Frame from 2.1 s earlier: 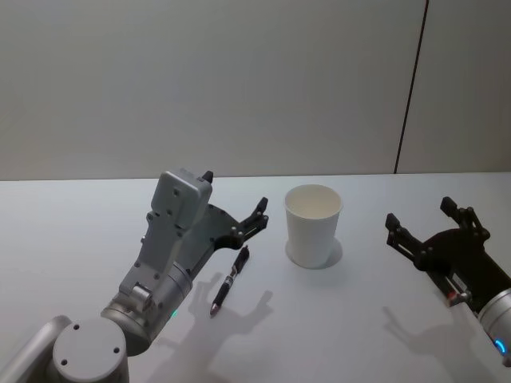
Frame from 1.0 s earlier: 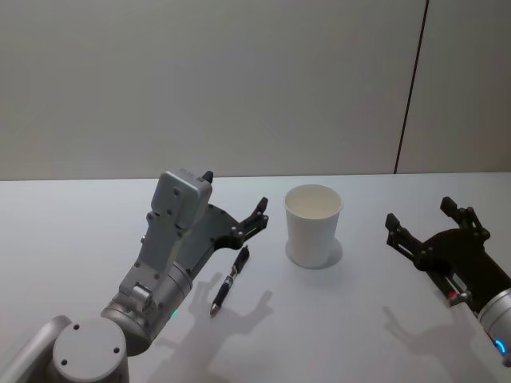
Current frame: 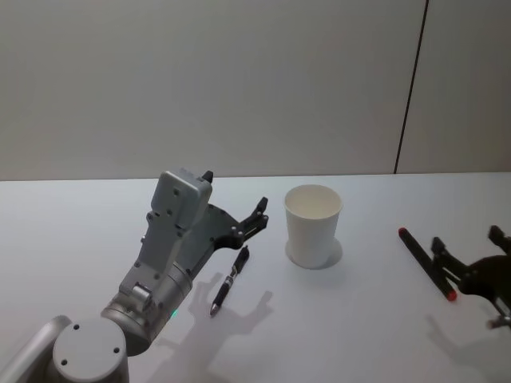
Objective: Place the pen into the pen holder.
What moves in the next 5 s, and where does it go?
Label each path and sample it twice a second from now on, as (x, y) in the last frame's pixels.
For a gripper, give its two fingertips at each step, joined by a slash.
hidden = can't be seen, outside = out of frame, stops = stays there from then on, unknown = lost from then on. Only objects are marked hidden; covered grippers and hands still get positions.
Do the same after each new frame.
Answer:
robot's right gripper: (438, 252)/(493, 240) (470, 245)/outside (470, 230)/outside (449, 230)/(502, 225) (428, 243)/(477, 236) (418, 260)/(466, 251) (411, 269)/(458, 259) (406, 273)/(453, 263) (410, 273)/(442, 266) (422, 271)/(432, 269) (423, 271)/(431, 269)

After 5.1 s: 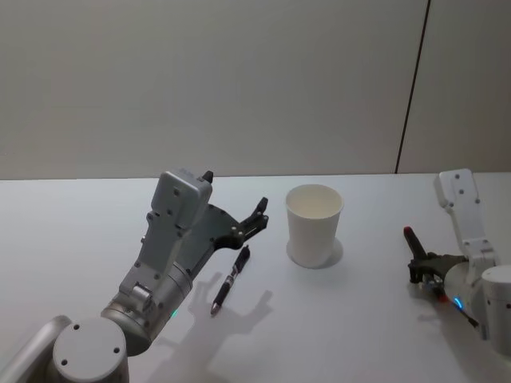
black marker with red ends: (425, 264) (416, 236) (398, 193) (374, 147) (339, 118) (313, 118) (305, 132) (304, 147) (306, 159) (307, 166) (300, 211)
robot's right gripper: (421, 269)/(430, 267) (413, 240)/(421, 238) (397, 196)/(405, 194) (370, 151)/(378, 148) (332, 120)/(340, 116) (308, 128)/(315, 122) (301, 142)/(309, 137) (302, 156)/(309, 151) (302, 167)/(309, 163) (303, 171)/(311, 167) (296, 175)/(316, 163)

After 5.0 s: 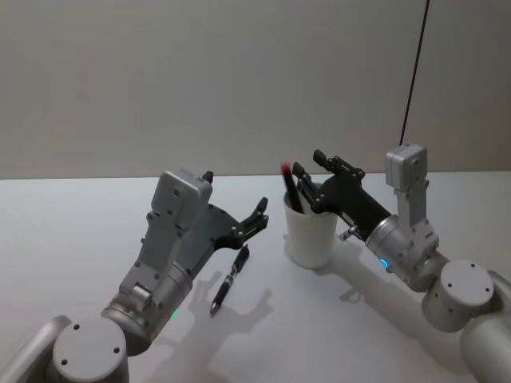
robot's left gripper: (210, 184)/(261, 210) (210, 184)/(261, 210) (210, 184)/(261, 210) (210, 184)/(261, 210) (210, 184)/(261, 210) (210, 184)/(261, 210) (210, 184)/(261, 210) (210, 184)/(261, 210) (210, 184)/(261, 210) (211, 193)/(261, 219) (202, 224)/(249, 251)
robot's right gripper: (297, 175)/(315, 164) (288, 181)/(324, 159) (302, 168)/(343, 146) (338, 158)/(382, 143) (366, 167)/(413, 156) (373, 175)/(421, 164) (384, 197)/(433, 184) (391, 220)/(443, 204) (392, 228)/(445, 211) stops

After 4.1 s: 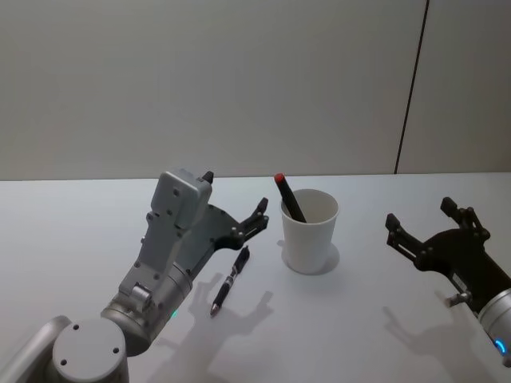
robot's left gripper: (210, 184)/(261, 210) (209, 198)/(259, 225) (201, 230)/(248, 257) (202, 250)/(246, 275) (206, 265)/(248, 291) (207, 277)/(249, 302) (204, 289)/(247, 313) (201, 294)/(244, 316) (200, 295)/(244, 316) (203, 296)/(243, 315) (213, 300)/(233, 310)

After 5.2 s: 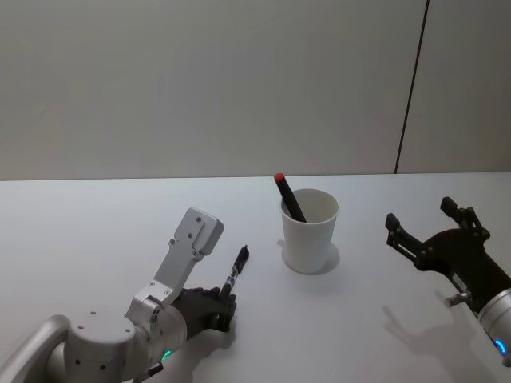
black ballpoint pen: (231, 280) (225, 265) (219, 249) (212, 228) (200, 181) (201, 138) (249, 107) (321, 117) (378, 152) (397, 154) (405, 153)
robot's left gripper: (216, 302)/(229, 308) (219, 304)/(225, 307) (213, 292)/(219, 294) (190, 259)/(196, 260) (167, 217)/(174, 218) (182, 172)/(189, 174) (230, 147)/(236, 150) (296, 155)/(302, 160) (344, 182)/(349, 188) (361, 183)/(366, 189) (368, 184)/(373, 190)

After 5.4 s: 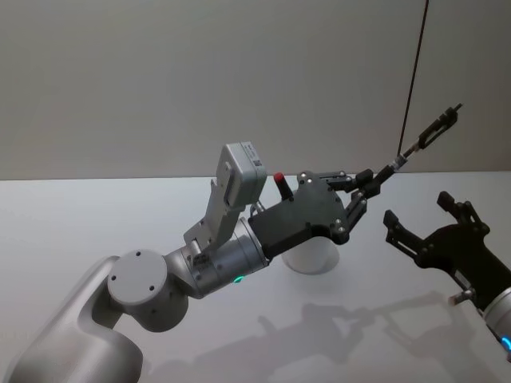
robot's left gripper: (370, 184)/(375, 190) (371, 185)/(376, 191) (371, 185)/(376, 191) (371, 185)/(376, 191) (371, 185)/(376, 191) (371, 185)/(376, 191) (371, 185)/(376, 191) (371, 185)/(376, 191) (371, 185)/(376, 191) (371, 183)/(377, 191) (365, 171)/(389, 201)
robot's right gripper: (390, 224)/(441, 205) (397, 214)/(445, 196) (418, 197)/(457, 188) (423, 173)/(453, 177) (397, 163)/(427, 172) (379, 152)/(409, 162) (374, 147)/(404, 158) (378, 147)/(397, 154) (386, 151)/(391, 153) stops

